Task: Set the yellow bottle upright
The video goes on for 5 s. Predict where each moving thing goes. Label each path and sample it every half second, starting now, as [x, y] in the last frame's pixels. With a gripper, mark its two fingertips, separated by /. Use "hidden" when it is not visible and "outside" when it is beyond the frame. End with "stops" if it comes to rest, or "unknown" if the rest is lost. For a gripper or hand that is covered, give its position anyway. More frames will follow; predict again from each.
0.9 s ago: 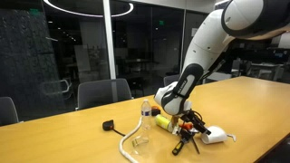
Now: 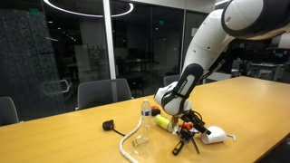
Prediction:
yellow spray bottle: [171, 126] [171, 126] [171, 126] [171, 126] [171, 126] [171, 126] [171, 126] [172, 126] [173, 126] [179, 121] [187, 120]
gripper: [210, 133]/[204, 125] [210, 133]/[204, 125] [209, 133]/[204, 125] [203, 126]/[199, 117] [192, 122]/[194, 114] [176, 127]/[183, 121] [170, 133]/[178, 127] [175, 135]/[179, 132] [178, 134]/[181, 131] [184, 126]/[187, 123] [193, 118]/[196, 115]

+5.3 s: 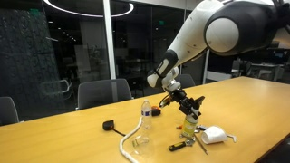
yellow spray bottle: [191, 121] [193, 122] [194, 123] [196, 124] [198, 126] [201, 128] [202, 129] [202, 129] [203, 130] stops
white cup: [214, 135] [216, 135] [218, 135] stops
thin metal rod: [200, 143] [203, 142] [206, 142] [208, 141] stops
gripper: [197, 119]/[200, 115] [201, 117]/[203, 114] [201, 117]/[203, 114] [203, 120]/[205, 117] [206, 123]/[208, 119] [211, 126]/[213, 123] [211, 127]/[214, 123] [212, 126]/[214, 123] [209, 125]/[213, 120] [204, 124]/[210, 117] [204, 125]/[210, 118]

